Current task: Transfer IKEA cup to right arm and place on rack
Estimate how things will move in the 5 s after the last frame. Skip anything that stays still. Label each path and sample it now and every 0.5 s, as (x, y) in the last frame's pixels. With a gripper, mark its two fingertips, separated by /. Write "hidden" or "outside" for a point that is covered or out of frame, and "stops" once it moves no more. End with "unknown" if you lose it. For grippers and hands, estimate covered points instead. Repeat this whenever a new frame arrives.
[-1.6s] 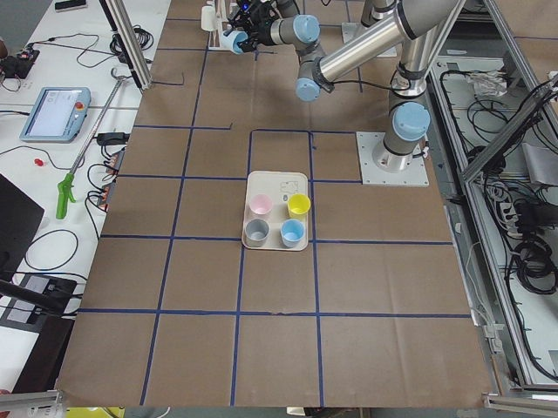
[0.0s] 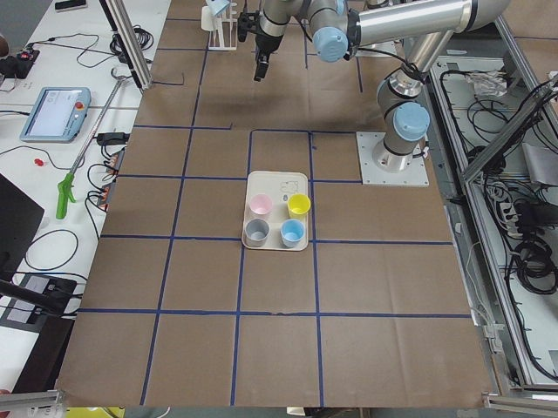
robot's left gripper: (259, 81)/(260, 61) (258, 73)/(259, 55) stops

